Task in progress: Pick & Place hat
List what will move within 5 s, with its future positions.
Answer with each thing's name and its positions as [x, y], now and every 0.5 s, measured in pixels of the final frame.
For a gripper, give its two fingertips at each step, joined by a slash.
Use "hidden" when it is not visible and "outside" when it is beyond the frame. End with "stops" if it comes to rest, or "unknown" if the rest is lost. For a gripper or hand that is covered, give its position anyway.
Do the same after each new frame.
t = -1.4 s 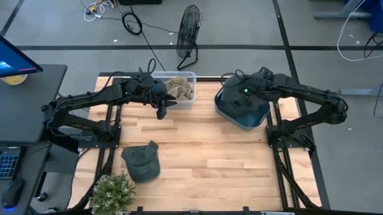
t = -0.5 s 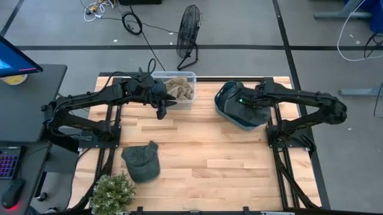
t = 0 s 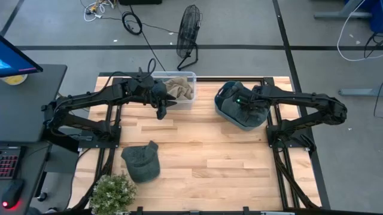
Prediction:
dark green baseball cap: [141, 162] [141, 162] [141, 162] [141, 162] [141, 162] [141, 162] [141, 162] [158, 159] [179, 155] [182, 152] [184, 148]
robot's left gripper: [176, 99]/[176, 103] [175, 100]/[176, 104] [175, 100]/[176, 104] [176, 106]/[177, 110] [160, 139]/[160, 143] [148, 152]/[151, 160] [144, 154]/[149, 162] [158, 162]/[158, 163] [175, 162]/[175, 162] [178, 156]/[178, 156] [180, 153]/[180, 153]
robot's right gripper: [244, 106]/[245, 104] [249, 100]/[252, 97] [247, 113]/[247, 113] [248, 110]/[248, 110] [230, 111]/[231, 110] [217, 124]/[218, 117] [213, 130]/[214, 124] [208, 129]/[209, 123] [197, 133]/[197, 126] [188, 138]/[188, 131] [188, 140]/[187, 134]

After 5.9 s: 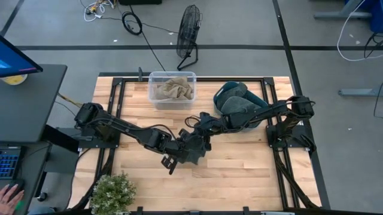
dark green baseball cap: [191, 147] [209, 133] [226, 119] [244, 105] [244, 105] [243, 105] [243, 106] [244, 108] stops
robot's left gripper: [187, 149]/[184, 152] [188, 145]/[184, 152] [189, 137]/[186, 145] [189, 131]/[187, 138] [189, 132]/[186, 139] [188, 132]/[187, 139] [188, 132]/[187, 139] [183, 124]/[184, 133] [164, 110]/[166, 119] [150, 112]/[152, 120] [148, 119]/[149, 127]
robot's right gripper: [193, 135]/[193, 135] [214, 120]/[214, 119] [242, 94]/[242, 94] [246, 96]/[247, 95] [244, 92]/[247, 87] [235, 95]/[235, 95] [236, 103]/[237, 103] [232, 94]/[232, 94] [239, 99]/[239, 99] [239, 111]/[239, 111] [242, 116]/[242, 116]

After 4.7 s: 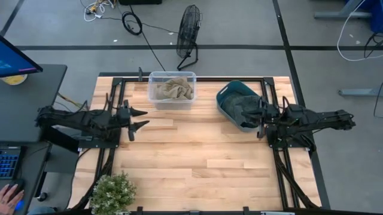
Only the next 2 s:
robot's left gripper: [148, 113]/[150, 121] [147, 118]/[147, 126] [149, 123]/[149, 131] stops
robot's right gripper: [241, 114]/[241, 114] [243, 116]/[243, 116] [240, 122]/[240, 122] stops

